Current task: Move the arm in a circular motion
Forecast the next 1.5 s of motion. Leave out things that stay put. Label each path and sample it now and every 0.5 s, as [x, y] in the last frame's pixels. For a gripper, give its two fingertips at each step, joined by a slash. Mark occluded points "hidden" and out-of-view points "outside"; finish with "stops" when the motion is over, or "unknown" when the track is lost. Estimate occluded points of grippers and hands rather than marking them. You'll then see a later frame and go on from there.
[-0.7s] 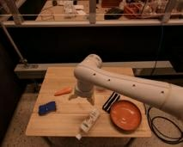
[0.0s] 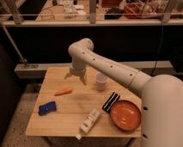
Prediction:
robot's right gripper: [86, 85]/[67, 79] [100, 79]/[84, 71] [118, 80]/[102, 69] [126, 89]/[110, 77]

